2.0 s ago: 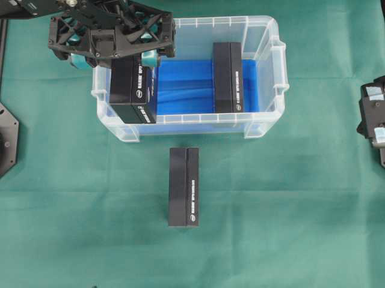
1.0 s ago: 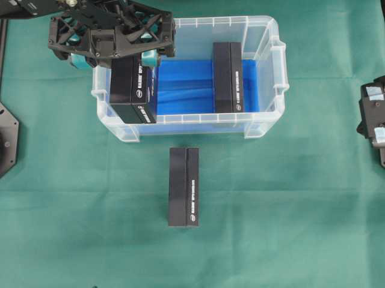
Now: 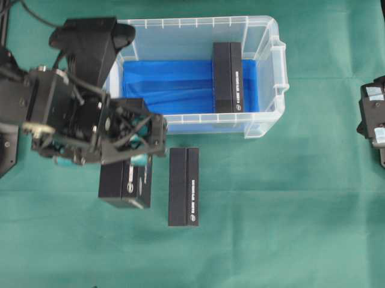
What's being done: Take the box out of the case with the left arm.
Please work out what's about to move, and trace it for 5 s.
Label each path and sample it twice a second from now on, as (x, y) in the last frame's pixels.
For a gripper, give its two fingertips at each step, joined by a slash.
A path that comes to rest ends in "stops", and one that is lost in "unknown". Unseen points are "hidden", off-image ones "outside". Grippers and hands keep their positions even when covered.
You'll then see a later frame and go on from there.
black camera box: (126, 154) (124, 163) (124, 171) (124, 179) (126, 186) (132, 189) (137, 192) stops
robot's left gripper: (107, 144)/(141, 144) (104, 159)/(137, 159) (101, 165)/(134, 165) (107, 178)/(135, 178) (111, 182)/(137, 182) (114, 184)/(140, 184) (115, 186)/(149, 185) (113, 186)/(153, 185) (116, 186)/(158, 185) (88, 174)/(134, 172) (88, 174)/(135, 172)

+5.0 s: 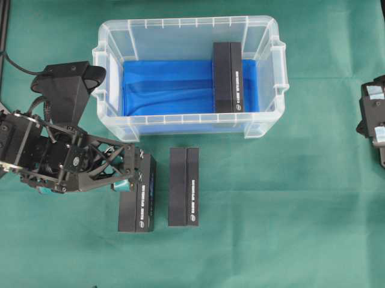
robot's left gripper: (88, 174)/(135, 172) (62, 178)/(107, 179) (39, 175)/(84, 178) (36, 141)/(80, 141) (13, 88)/(59, 84) (11, 75)/(56, 72) (12, 75)/(57, 72) (56, 65)/(102, 62) (131, 55)/(179, 53) (174, 55)/(221, 54) (206, 64)/(251, 65)

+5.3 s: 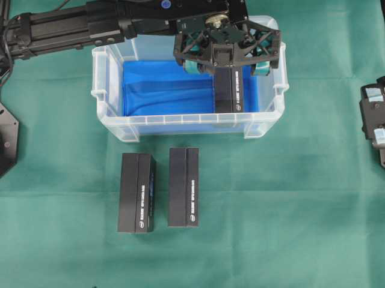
robot's left gripper: (214, 65)/(258, 67) (210, 65)/(254, 67) (210, 65)/(254, 67) (210, 67)/(254, 69) (211, 68)/(255, 69) (212, 71)/(255, 71) (210, 78)/(252, 77) (212, 83)/(252, 81) (210, 84)/(250, 82) (210, 80)/(249, 78) (218, 80)/(244, 79)

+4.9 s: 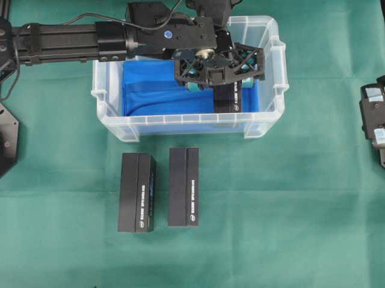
black camera box: (227, 79) (226, 79) (225, 75) (222, 69) (218, 62) (217, 61) (217, 63) (219, 82) (222, 125) (221, 150) (219, 169)
robot's left gripper: (218, 80)/(244, 79) (218, 81)/(244, 80) (213, 68)/(241, 66) (213, 52)/(244, 50) (203, 38)/(236, 36) (204, 43)/(237, 41) (204, 43)/(237, 41) (205, 47)/(238, 46) (209, 100)/(243, 101) (206, 153)/(241, 155) (205, 160)/(240, 162)

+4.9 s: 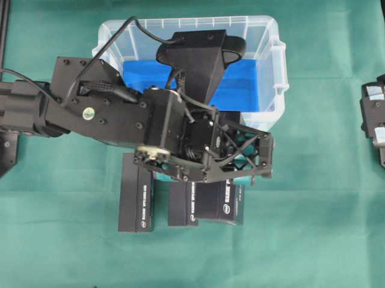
black camera box: (220, 168) (215, 173) (214, 184) (216, 183) (223, 183) (249, 189) (266, 191) stops
robot's left gripper: (205, 160)/(240, 162) (202, 164)/(237, 166) (207, 182)/(235, 183) (206, 179)/(234, 180) (211, 179)/(238, 179) (211, 178)/(252, 179) (211, 178)/(252, 178) (222, 166)/(266, 166) (215, 157)/(262, 158) (178, 166)/(224, 170) (97, 173)/(140, 177)

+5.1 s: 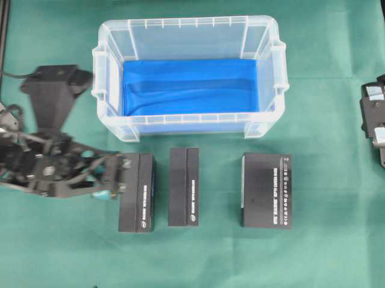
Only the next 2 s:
robot's left gripper: (84, 174)/(127, 177) (49, 171)/(89, 175) (33, 146)/(75, 146) (21, 91)/(63, 89) unknown
robot's right gripper: (375, 130)/(374, 129) (375, 130)/(375, 129) (378, 130)/(377, 129) outside unknown

